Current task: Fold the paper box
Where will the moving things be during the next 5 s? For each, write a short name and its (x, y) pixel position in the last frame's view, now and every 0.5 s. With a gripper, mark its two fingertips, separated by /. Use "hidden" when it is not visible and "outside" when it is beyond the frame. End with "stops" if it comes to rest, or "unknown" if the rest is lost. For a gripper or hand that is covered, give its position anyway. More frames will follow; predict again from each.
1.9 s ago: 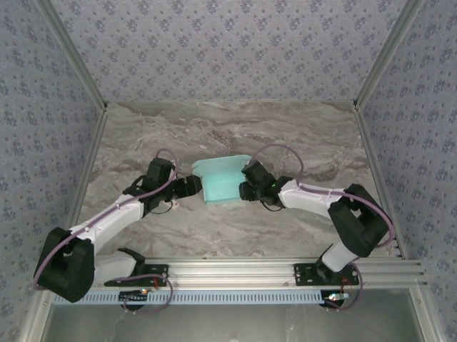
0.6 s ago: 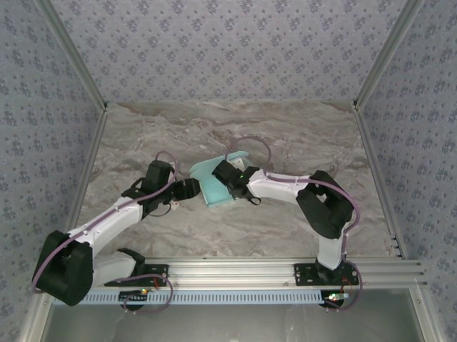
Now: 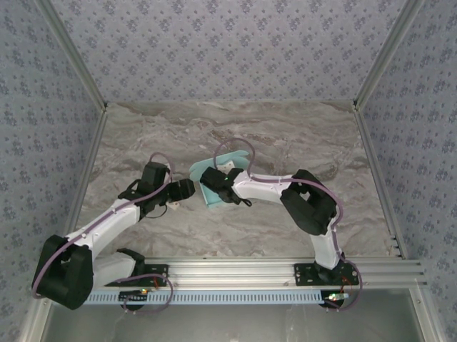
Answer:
mint green paper box: (222, 178) (222, 178) (223, 179) (223, 179) (223, 179) (223, 179) (223, 179) (223, 179) (234, 180) (246, 177) (243, 175)
small printed card: (171, 204) (171, 204) (171, 204) (171, 204) hidden hidden hidden (185, 207) hidden hidden hidden
robot's left gripper: (176, 191)/(191, 187) (173, 191)/(189, 186) (167, 192)/(183, 186) (161, 203)/(177, 195) (167, 203)/(184, 197) (168, 205)/(185, 200) (170, 205)/(184, 201) (179, 201)/(187, 200) (198, 202)/(205, 203) (214, 193)/(220, 196) (198, 190)/(204, 191)
robot's right gripper: (245, 185)/(246, 184) (244, 186)/(249, 184) (241, 187)/(252, 182) (241, 183)/(255, 177) (242, 182)/(256, 177) (242, 183)/(256, 178) (242, 183)/(257, 178) (242, 184)/(257, 179) (254, 173)/(269, 169) (268, 180)/(283, 178) (252, 205)/(264, 202)

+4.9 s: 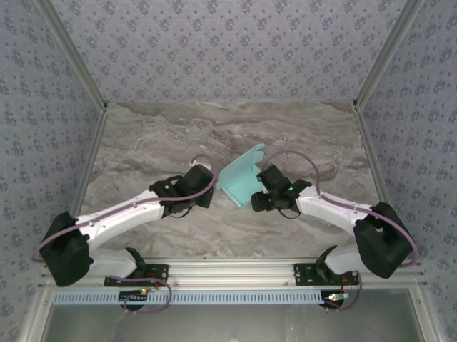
mint green paper box: (243, 176) (241, 172) (241, 172) (241, 172) (241, 172) (241, 172) (241, 172) (241, 171) (239, 169) (238, 166) (237, 164)
small printed card: hidden hidden hidden hidden hidden hidden (240, 184) (240, 184) (238, 181) (236, 178) (235, 175)
robot's left gripper: (201, 190)/(208, 191) (200, 193)/(206, 195) (233, 189)/(238, 193) (243, 180)/(247, 186) (241, 175)/(247, 185) (241, 170)/(249, 181) (194, 168)/(210, 172) (203, 171)/(215, 173) (210, 168)/(215, 169) (208, 162)/(210, 163) (214, 157)/(215, 157)
robot's right gripper: (256, 202)/(269, 200) (236, 202)/(245, 200) (267, 173)/(279, 174) (285, 179)/(297, 181) (285, 180)/(298, 182) (279, 177)/(293, 176) (263, 157)/(277, 152) (258, 155)/(266, 151) (257, 155)/(258, 155) stops

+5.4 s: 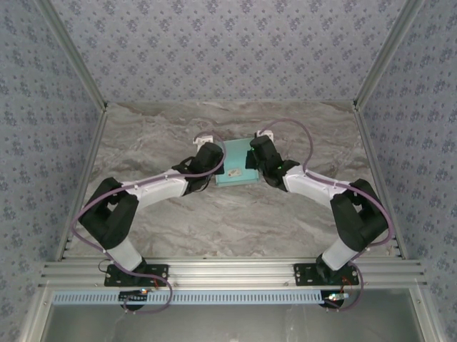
mint green paper box: (236, 162) (236, 169) (236, 175) stops
robot's left gripper: (215, 158)/(215, 158) (214, 164)/(214, 164) (213, 171)/(214, 171) (206, 175)/(212, 175) (198, 177)/(210, 179) (192, 150)/(209, 151) (205, 161)/(220, 162) (207, 165)/(221, 166) (207, 165)/(221, 166) (207, 165)/(222, 166) (206, 170)/(221, 171)
robot's right gripper: (254, 152)/(255, 153) (253, 159)/(254, 159) (252, 169)/(253, 169) (254, 173)/(255, 173) (255, 174)/(256, 174) (255, 173)/(255, 173) (255, 172)/(255, 172) (253, 173)/(259, 173) (252, 182)/(264, 179) (248, 155)/(262, 152) (248, 169)/(260, 167)

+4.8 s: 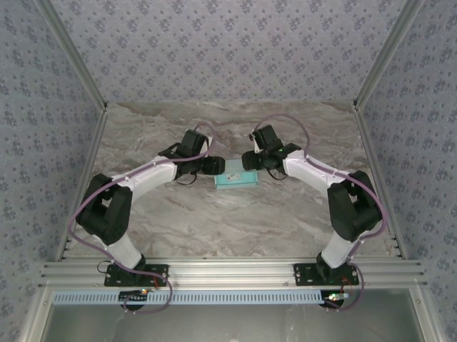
mint green paper box: (236, 174) (238, 179) (238, 178) (239, 177) (238, 177) (238, 177) (238, 177) (239, 179) stops
robot's left gripper: (207, 165)/(222, 166) (206, 178)/(220, 178) (208, 178)/(221, 179) (201, 163)/(218, 165) (183, 149)/(206, 150) (193, 151)/(213, 148) (219, 150)/(236, 152) (226, 168)/(239, 169) (221, 177)/(234, 176) (223, 171)/(234, 171) (225, 175)/(231, 175)
robot's right gripper: (247, 161)/(259, 159) (249, 176)/(261, 174) (248, 174)/(260, 172) (250, 164)/(265, 159) (269, 159)/(291, 150) (274, 168)/(300, 165) (247, 198)/(268, 192) (247, 200)/(266, 197) (252, 197)/(267, 200) (252, 193)/(260, 197) (254, 188)/(257, 190)

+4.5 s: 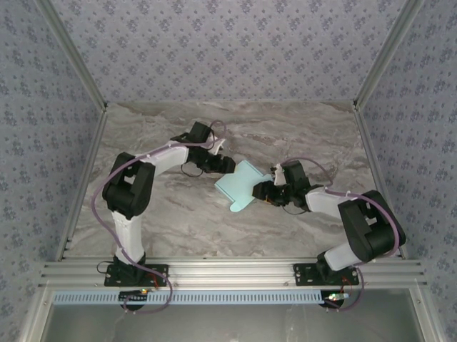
mint green paper box: (243, 185) (241, 182) (240, 179) (239, 176) (240, 174) (240, 172) (239, 170) (238, 170) (237, 170) (235, 171) (232, 175)
robot's left gripper: (223, 171)/(234, 171) (225, 175)/(231, 175) (224, 175)/(231, 173) (223, 175)/(232, 172) (223, 175)/(233, 173) (204, 165)/(221, 165) (214, 173)/(232, 186) (223, 174)/(235, 186) (226, 177)/(232, 184) (221, 175)/(227, 182) (218, 178)/(223, 185)
robot's right gripper: (252, 193)/(260, 196) (254, 188)/(258, 190) (254, 181)/(255, 182) (251, 172)/(252, 173) (245, 169)/(246, 169) (243, 167)/(245, 168) (241, 165)/(242, 166) (241, 165)/(242, 166) (241, 165)/(245, 167) (255, 158)/(266, 159) (253, 160)/(261, 152)

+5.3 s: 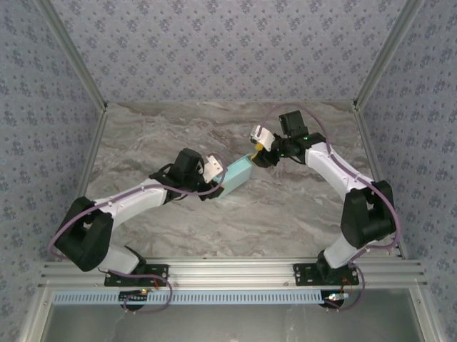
mint green paper box: (232, 176) (232, 176) (232, 176) (239, 178) (244, 184) (244, 185) (242, 185) stops
robot's left gripper: (217, 180)/(223, 187) (217, 180)/(222, 188) (217, 180)/(222, 188) (223, 182)/(228, 189) (230, 184)/(233, 192) (230, 183)/(234, 191) (227, 178)/(234, 191) (224, 175)/(232, 188) (215, 176)/(224, 186) (214, 185)/(217, 188) (216, 185)/(216, 185)
robot's right gripper: (252, 158)/(257, 149) (251, 158)/(252, 155) (249, 156)/(249, 156) (257, 162)/(257, 162) (265, 169)/(266, 169) (267, 171)/(267, 171) (264, 173)/(265, 172) stops

